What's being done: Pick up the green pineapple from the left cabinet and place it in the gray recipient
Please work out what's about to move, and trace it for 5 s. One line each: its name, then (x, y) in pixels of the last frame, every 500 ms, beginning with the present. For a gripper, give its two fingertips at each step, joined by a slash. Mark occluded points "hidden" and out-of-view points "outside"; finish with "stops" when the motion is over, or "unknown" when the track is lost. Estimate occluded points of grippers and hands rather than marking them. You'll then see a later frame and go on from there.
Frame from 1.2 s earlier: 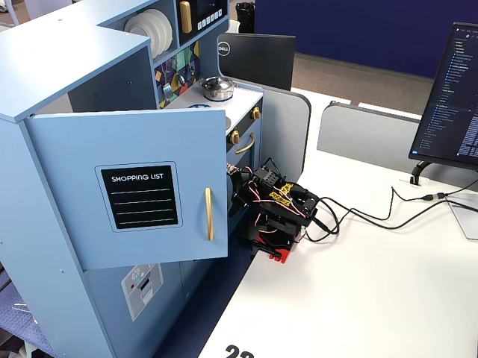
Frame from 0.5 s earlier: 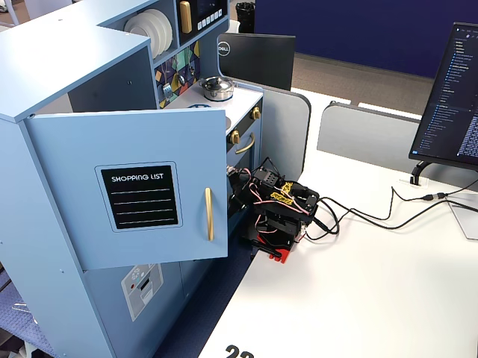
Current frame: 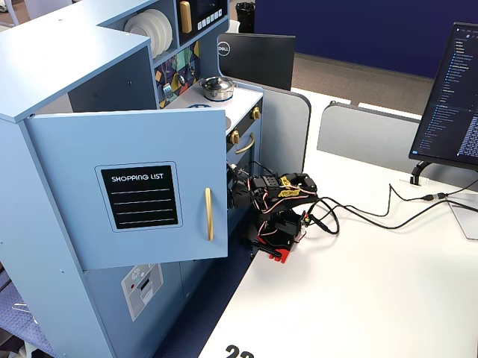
black robot gripper: (203, 213)/(202, 204) (189, 207)/(188, 194) (177, 204)/(175, 189) (167, 202)/(165, 190) (157, 200)/(155, 192) (183, 172)/(183, 164) (200, 143)/(203, 136) (187, 113)/(193, 107) (180, 133)/(191, 121) (194, 162)/(200, 152) (213, 194)/(213, 187)

